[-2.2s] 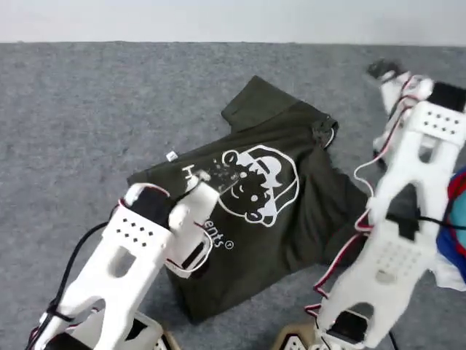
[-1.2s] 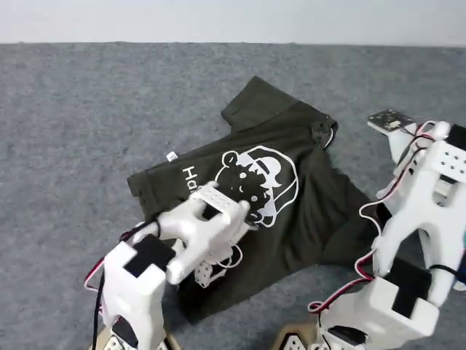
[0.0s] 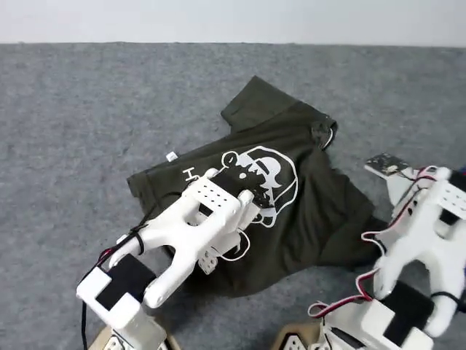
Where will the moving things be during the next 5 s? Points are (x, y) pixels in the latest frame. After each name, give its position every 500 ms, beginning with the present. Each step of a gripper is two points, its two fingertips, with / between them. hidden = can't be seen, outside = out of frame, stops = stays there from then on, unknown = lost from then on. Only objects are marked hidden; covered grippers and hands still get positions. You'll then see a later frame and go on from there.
dark green printed T-shirt: (256, 198) (256, 198) (256, 198) (259, 196) (257, 194) (254, 191) (252, 190) (250, 190) (248, 189) (247, 186) (240, 175)
left gripper: (186, 277)/(191, 281) (186, 277)/(191, 281) (186, 277)/(191, 281) (186, 267)/(191, 271) (163, 239)/(168, 243) (139, 212)/(144, 215) (130, 202)/(135, 206) stops
right gripper: (382, 251)/(398, 259) (379, 250)/(393, 258) (383, 248)/(389, 252) (409, 243)/(415, 246) (378, 233)/(388, 235) (347, 223)/(362, 223) (332, 229)/(348, 227) (327, 245)/(344, 241) (329, 249)/(340, 246) (334, 239)/(340, 240) (328, 195)/(334, 196)

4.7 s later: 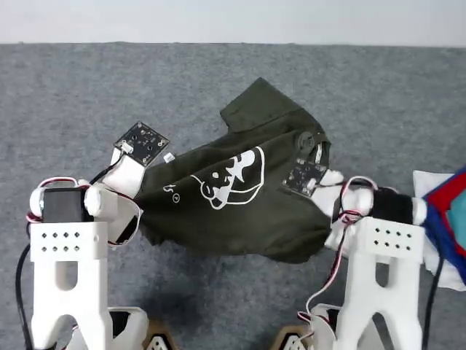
dark green printed T-shirt: (246, 185) (237, 170) (232, 160) (224, 156) (224, 155) (224, 155) (223, 155) (223, 155) (223, 155) (224, 156) (236, 162)
left gripper: (130, 206)/(135, 209) (132, 198)/(137, 201) (126, 175)/(132, 177) (109, 165)/(115, 165) (115, 168)/(129, 167) (99, 165)/(119, 163) (93, 178)/(117, 177) (129, 221)/(149, 225) (141, 222)/(157, 225) (144, 223)/(150, 225) (131, 216)/(137, 218)
right gripper: (336, 234)/(341, 236) (322, 171)/(328, 172) (309, 126)/(315, 127) (309, 124)/(316, 124) (315, 140)/(327, 142) (312, 170)/(331, 172) (318, 180)/(338, 183) (319, 168)/(339, 170) (309, 162)/(328, 165) (307, 176)/(315, 177) (329, 188)/(335, 191)

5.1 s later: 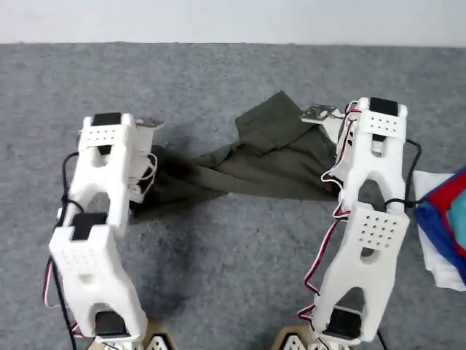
dark green printed T-shirt: (239, 163) (248, 183) (253, 196) (255, 203) (256, 208) (256, 207) (256, 205) (257, 206) (258, 204) stops
left gripper: (129, 215)/(135, 217) (118, 230)/(124, 232) (107, 230)/(116, 231) (97, 220)/(111, 220) (80, 226)/(96, 225) (61, 250)/(76, 247) (57, 259)/(71, 255) (77, 245)/(91, 243) (127, 210)/(140, 212) (135, 187)/(149, 190) (102, 167)/(119, 167)
right gripper: (333, 191)/(339, 193) (360, 209)/(366, 212) (353, 207)/(362, 209) (322, 191)/(339, 191) (302, 184)/(322, 183) (299, 177)/(319, 175) (295, 159)/(310, 157) (300, 159)/(311, 159) (332, 160)/(346, 163) (346, 177)/(363, 182) (343, 196)/(360, 202)

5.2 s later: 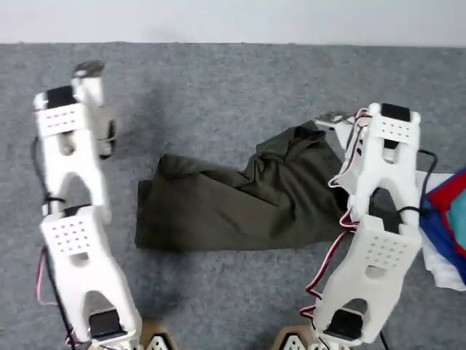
left gripper: (89, 160)/(106, 157) (108, 175)/(126, 174) (127, 190)/(146, 191) (141, 207)/(160, 210) (139, 230)/(153, 233) (136, 253)/(145, 257) (118, 253)/(133, 257) (100, 250)/(121, 255) (99, 262)/(116, 265) (99, 274)/(111, 276) (99, 274)/(111, 276)
right gripper: (341, 204)/(358, 210) (344, 207)/(360, 212) (347, 209)/(361, 214) (349, 211)/(363, 216) (349, 211)/(363, 216) (349, 211)/(363, 216) (350, 201)/(366, 206) (345, 187)/(364, 191) (322, 169)/(341, 172) (298, 152)/(319, 152) (301, 151)/(314, 151)

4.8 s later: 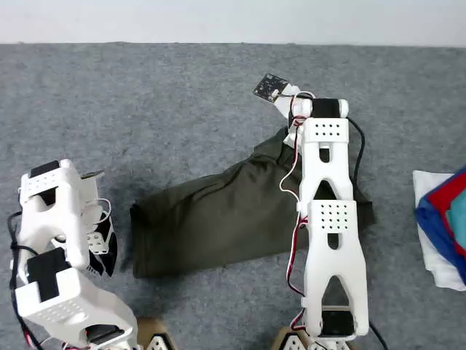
left gripper: (99, 274)/(111, 276) (99, 275)/(111, 276) (99, 275)/(111, 276) (99, 275)/(111, 276) (99, 275)/(111, 276) (99, 275)/(111, 276) (99, 275)/(111, 276) (99, 275)/(111, 276) (99, 275)/(111, 276) (101, 267)/(112, 268) (123, 238)/(146, 241)
right gripper: (299, 152)/(316, 152) (304, 149)/(310, 149) (326, 128)/(332, 130) (324, 178)/(331, 179) (322, 200)/(340, 202) (321, 173)/(343, 175) (303, 163)/(325, 162) (299, 173)/(318, 173) (301, 188)/(315, 188) (306, 215)/(322, 214) (329, 221)/(345, 223)

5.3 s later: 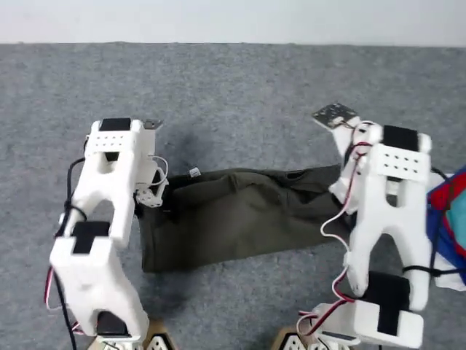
dark green printed T-shirt: (255, 214) (258, 211) (245, 200) (259, 196) (293, 199) stops
left gripper: (139, 217)/(171, 222) (157, 210)/(173, 214) (150, 187)/(156, 189) (209, 181)/(215, 185) (305, 192)/(312, 199) (308, 183)/(326, 200) (273, 191)/(295, 209) (213, 209)/(234, 223) (152, 228)/(172, 238) (127, 249)/(143, 256) (126, 273)/(136, 276)
right gripper: (347, 222)/(362, 226) (370, 223)/(385, 229) (394, 230)/(408, 238) (420, 247)/(432, 256) (440, 264)/(451, 273) (443, 266)/(454, 275) (411, 261)/(423, 267) (356, 251)/(370, 252) (301, 240)/(316, 237) (284, 229)/(301, 224) (293, 217)/(310, 214)

